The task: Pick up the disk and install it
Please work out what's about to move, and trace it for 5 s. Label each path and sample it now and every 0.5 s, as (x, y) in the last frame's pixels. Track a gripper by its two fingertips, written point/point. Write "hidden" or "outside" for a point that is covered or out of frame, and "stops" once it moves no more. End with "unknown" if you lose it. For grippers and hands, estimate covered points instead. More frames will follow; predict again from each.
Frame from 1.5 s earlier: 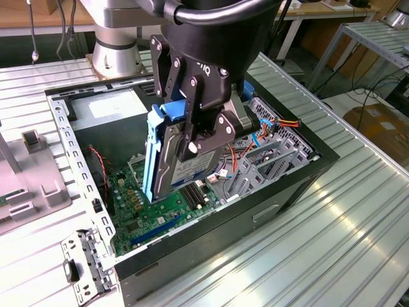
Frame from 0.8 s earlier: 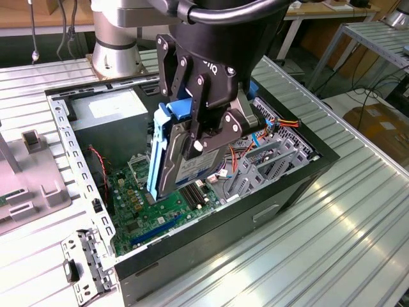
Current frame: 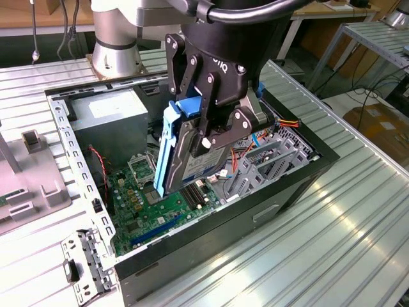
hard disk in blue caddy: (203, 138) (205, 137) (207, 137) (209, 136) (212, 135) (215, 134) (219, 133) (221, 132) (224, 131) (228, 130) (231, 129)
gripper: (189, 135)/(201, 152) (192, 134)/(204, 151) (194, 134)/(207, 150) (197, 133)/(209, 149) (199, 132)/(211, 148) (201, 132)/(214, 147) (205, 130)/(217, 146) (207, 130)/(220, 145) (211, 129)/(223, 144) (214, 128)/(226, 143) (217, 127)/(230, 141)

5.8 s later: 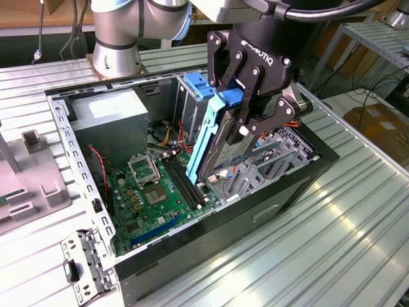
hard disk in blue caddy: (236, 127) (240, 126) (243, 126) (248, 124) (251, 123) (254, 122) (257, 121) (261, 120) (264, 119) (267, 118) (269, 117)
gripper: (223, 125)/(235, 139) (227, 124)/(239, 138) (230, 123)/(242, 137) (234, 121)/(246, 135) (237, 120)/(250, 134) (240, 119)/(253, 133) (244, 118)/(256, 132) (247, 117)/(260, 131) (250, 116)/(263, 130) (253, 116)/(265, 129) (256, 115)/(269, 128)

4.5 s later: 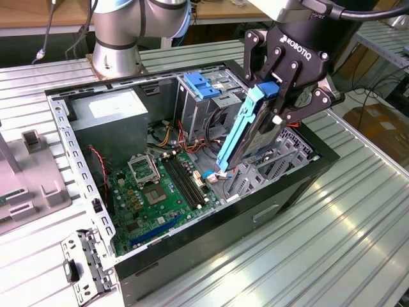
hard disk in blue caddy: (267, 118) (269, 117) (272, 117) (273, 116) (280, 115) (286, 113) (288, 113) (291, 112) (295, 112) (297, 113) (300, 114)
gripper: (253, 116)/(265, 129) (256, 115)/(269, 128) (259, 114)/(271, 127) (260, 113)/(273, 126) (268, 111)/(280, 124) (274, 110)/(286, 122) (276, 109)/(288, 121) (279, 108)/(291, 120) (282, 107)/(295, 119) (286, 109)/(298, 121) (288, 111)/(300, 123)

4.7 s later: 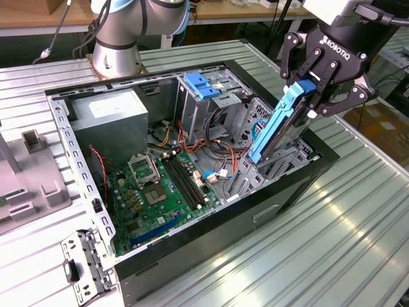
hard disk in blue caddy: (298, 114) (302, 114) (305, 115) (308, 115) (311, 115) (315, 113) (319, 112) (324, 110) stops
gripper: (287, 110)/(299, 122) (290, 111)/(302, 123) (294, 111)/(306, 123) (296, 111)/(308, 123) (300, 110)/(312, 122) (305, 109)/(317, 120) (310, 107)/(322, 118) (315, 105)/(327, 116) stops

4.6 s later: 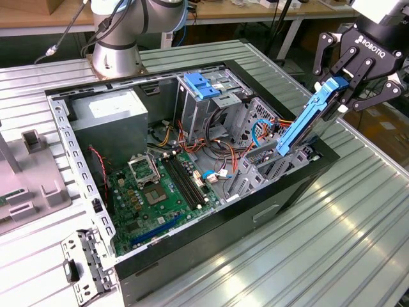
hard disk in blue caddy: (325, 110) (324, 110) (323, 111) (321, 111) (320, 112) (318, 113) (315, 114) (313, 115) (310, 116) (308, 117) (307, 118)
gripper: (316, 105)/(328, 116) (316, 105)/(327, 116) (314, 106)/(326, 117) (312, 106)/(324, 118) (310, 107)/(322, 118) (307, 108)/(319, 120) (305, 109)/(317, 120) (303, 110)/(315, 122) (300, 111)/(312, 123) stops

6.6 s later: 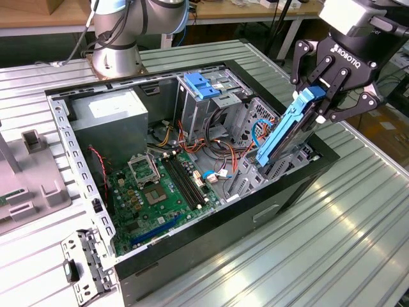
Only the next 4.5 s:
hard disk in blue caddy: (305, 120) (304, 120) (303, 121) (302, 122) (301, 123) (301, 123) (298, 119) (297, 117) stops
gripper: (295, 115)/(307, 127) (294, 116)/(306, 128) (293, 117)/(305, 128) (293, 117)/(305, 129) (292, 117)/(304, 129) (291, 118)/(303, 129) (288, 114)/(300, 126) (288, 113)/(300, 124) stops

